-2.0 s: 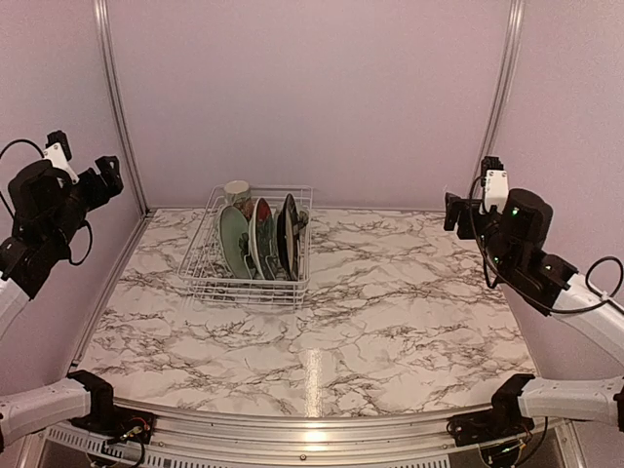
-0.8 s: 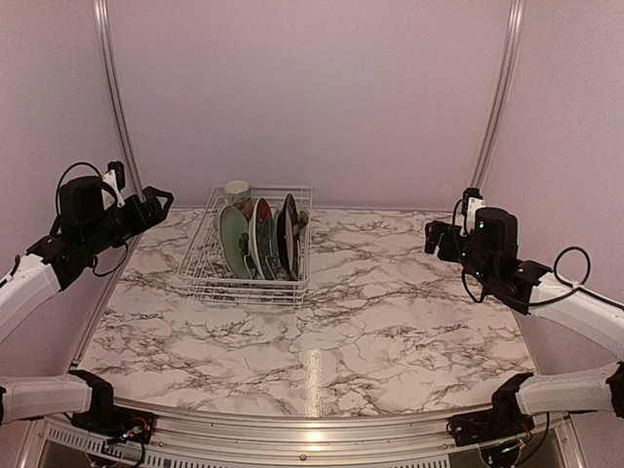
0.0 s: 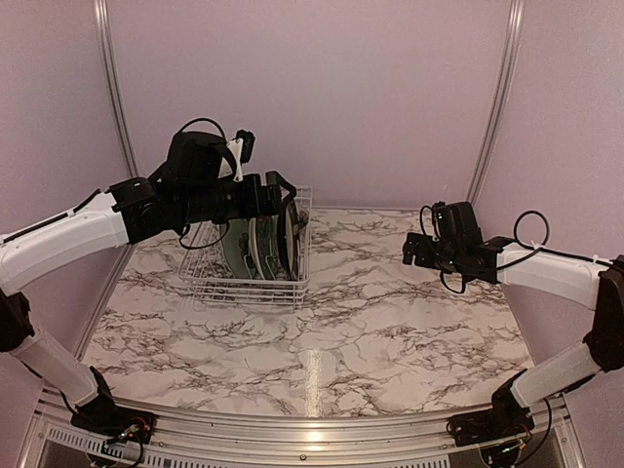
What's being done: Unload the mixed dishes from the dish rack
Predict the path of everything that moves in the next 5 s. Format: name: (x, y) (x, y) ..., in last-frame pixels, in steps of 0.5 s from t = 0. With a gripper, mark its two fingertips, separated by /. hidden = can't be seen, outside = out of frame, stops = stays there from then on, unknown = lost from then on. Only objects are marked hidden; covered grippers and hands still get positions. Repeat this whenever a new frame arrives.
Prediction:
cream plate with dark striped rim: (289, 239) (289, 239) (289, 239) (289, 239) (288, 239) (287, 240) (286, 240) (285, 237) (287, 232) (294, 219) (298, 220)
robot's left gripper: (259, 198)/(295, 192) (273, 214)/(311, 216) (277, 218)/(302, 221) (276, 224)/(292, 226) (275, 223)/(280, 223) (273, 223)/(278, 223) (273, 222)/(278, 223) (275, 214)/(280, 215) (274, 208)/(279, 209) (277, 181)/(282, 182) (269, 200)/(274, 199)
robot's right gripper: (405, 247)/(440, 254) (402, 247)/(437, 254) (402, 249)/(436, 254) (402, 250)/(437, 254) (404, 249)/(439, 253) (406, 249)/(441, 253) (406, 248)/(441, 252) (406, 247)/(441, 251) (405, 245)/(440, 249) (394, 248)/(426, 253) (376, 230)/(391, 243)

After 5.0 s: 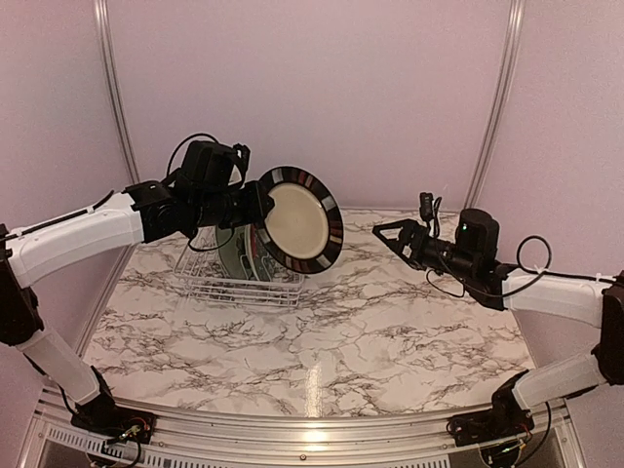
cream plate with dark striped rim: (298, 220) (329, 227) (332, 235) (326, 236) (330, 240) (364, 247) (410, 258) (421, 265) (420, 261) (425, 263) (429, 266)
robot's left gripper: (269, 204)/(274, 203) (297, 216)/(300, 213) (299, 224)/(302, 222) (294, 224)/(297, 222) (293, 222)/(302, 216) (256, 192)/(282, 175) (243, 196)/(273, 182) (237, 199)/(266, 184) (231, 202)/(261, 188) (233, 207)/(263, 193) (230, 214)/(265, 202)
robot's right gripper: (375, 229)/(388, 242) (359, 232)/(362, 245) (361, 235)/(359, 247) (359, 237)/(358, 247) (359, 246)/(359, 247) (406, 237)/(406, 238) (443, 267)/(443, 269) (442, 272)/(442, 273) (441, 269)/(442, 272) (443, 258)/(450, 277) (449, 271)/(467, 292)

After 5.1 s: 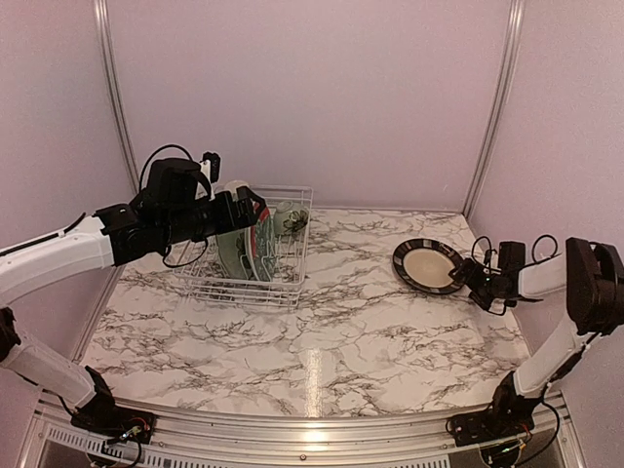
red plate with teal flower: (260, 242) (260, 242) (260, 242) (260, 242) (260, 242) (260, 242) (260, 240) (259, 238) (253, 227) (270, 216) (293, 241)
robot's left gripper: (228, 214)/(264, 203) (229, 209)/(269, 203) (234, 221)/(269, 223) (241, 223)/(259, 225) (249, 217)/(254, 218) (248, 221)/(256, 222) (250, 220)/(253, 220) (250, 213)/(254, 213) (239, 196)/(243, 196) (238, 194)/(241, 194) (261, 228)/(263, 226)
robot's right gripper: (450, 273)/(470, 294) (442, 265)/(471, 280) (455, 239)/(485, 253) (464, 236)/(493, 250) (462, 241)/(490, 255) (464, 237)/(491, 252) (464, 237)/(491, 253) (463, 238)/(490, 254) (453, 242)/(479, 256) (423, 237)/(446, 250) (359, 243)/(371, 258)

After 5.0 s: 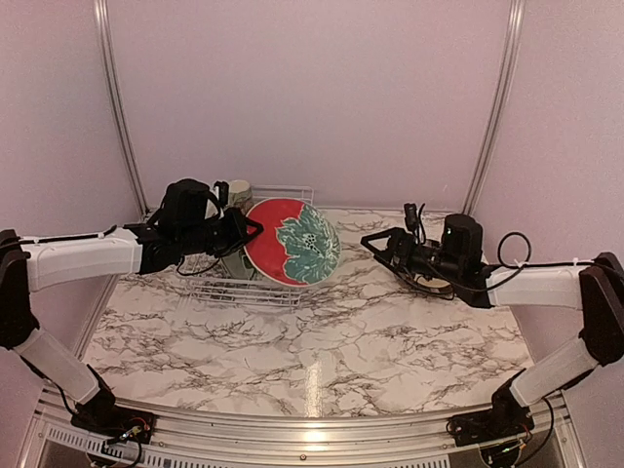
red plate with teal flower: (292, 242) (311, 227) (310, 229) (312, 233) (355, 238) (429, 240) (436, 262) (434, 256) (433, 257) (434, 258) (437, 261)
robot's left gripper: (259, 228)/(261, 226) (277, 220)/(278, 218) (276, 224)/(277, 222) (275, 224)/(278, 220) (252, 208)/(271, 192) (245, 210)/(267, 195) stops
robot's right gripper: (362, 241)/(375, 256) (331, 246)/(335, 259) (330, 237)/(332, 246) (332, 242)/(332, 245) (368, 245)/(368, 248) (447, 251)/(448, 254) (452, 271)/(453, 274) (449, 265)/(450, 268) (447, 265)/(448, 268) (447, 260)/(449, 269) (449, 256)/(454, 272)

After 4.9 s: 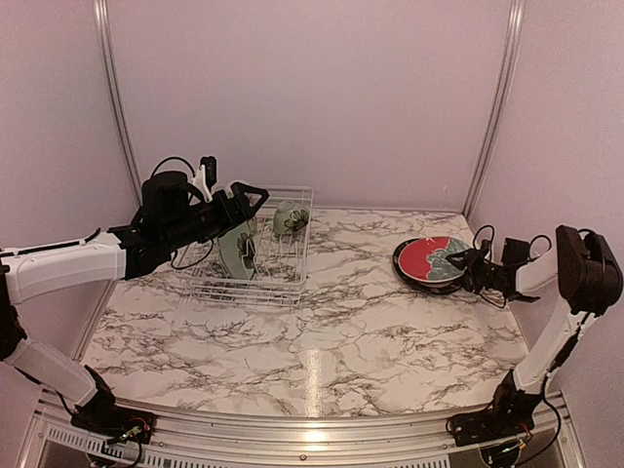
red plate with teal flower: (436, 259) (440, 265) (446, 270) (435, 265) stops
robot's left gripper: (245, 210)/(267, 194) (246, 211)/(268, 195) (246, 212)/(269, 197) (244, 211)/(268, 196) (211, 204)/(247, 193) (198, 224)/(237, 220) (202, 229)/(230, 228) (210, 232)/(225, 231) (216, 233)/(220, 233) stops
robot's right gripper: (448, 257)/(452, 271) (450, 263)/(459, 280) (456, 272)/(471, 289) (456, 269)/(473, 282) (450, 263)/(470, 274) (446, 258)/(471, 267) (442, 242)/(472, 249) (447, 231)/(477, 238) (445, 230)/(474, 237) stops

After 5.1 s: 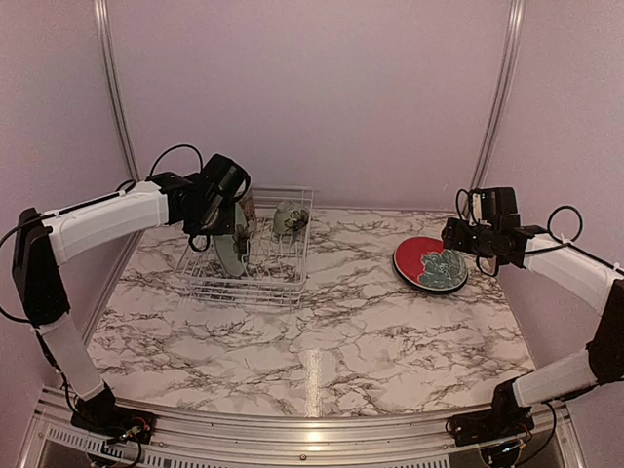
pale green plate with flower: (231, 237) (226, 208) (271, 227) (302, 231) (315, 238) (322, 243) (330, 249) (376, 244) (414, 246) (432, 252) (433, 256)
robot's left gripper: (212, 222)/(216, 221) (198, 198)/(202, 197) (241, 221)/(244, 220) (273, 228)/(275, 226) (284, 234)/(286, 232) (285, 235)/(287, 233) (276, 229)/(291, 219) (254, 222)/(280, 212) (253, 220)/(282, 209) stops
robot's right gripper: (442, 234)/(470, 240) (430, 231)/(459, 238) (396, 234)/(418, 245) (343, 246)/(354, 259) (335, 244)/(338, 257) (337, 248)/(336, 251) (342, 255)/(342, 258) (398, 240)/(398, 243) (438, 258)/(439, 261) (446, 258)/(447, 261) (443, 257)/(445, 264)

